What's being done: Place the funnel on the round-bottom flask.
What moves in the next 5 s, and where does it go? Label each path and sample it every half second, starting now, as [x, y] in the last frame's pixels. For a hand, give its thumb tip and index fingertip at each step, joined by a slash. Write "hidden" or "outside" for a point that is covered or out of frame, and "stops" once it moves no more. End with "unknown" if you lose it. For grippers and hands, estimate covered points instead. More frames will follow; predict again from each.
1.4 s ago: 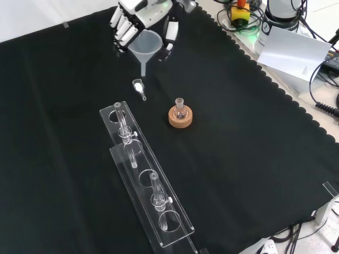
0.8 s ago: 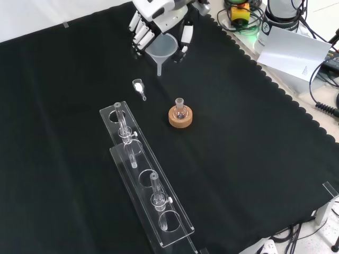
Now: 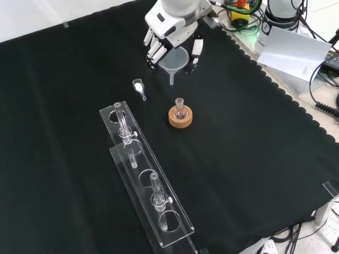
translucent plastic funnel: [173, 62] [178, 66] [180, 67] [181, 75] [182, 81] [180, 81] [180, 82] [180, 83] [180, 85] stops
white five-fingered robot hand: [188, 71]/[151, 69] [192, 75]/[157, 74] [194, 76]/[159, 75] [195, 84]/[161, 84] [195, 88]/[162, 88] [193, 89]/[159, 88] [193, 90]/[159, 89] [193, 91]/[160, 90] [193, 92]/[160, 91] stops

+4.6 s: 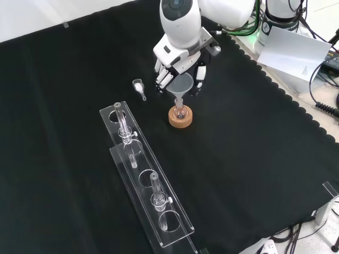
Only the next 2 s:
white five-fingered robot hand: [193, 94]/[160, 93] [193, 95]/[160, 94] [197, 93]/[160, 92] [200, 91]/[160, 90] [202, 91]/[159, 88]

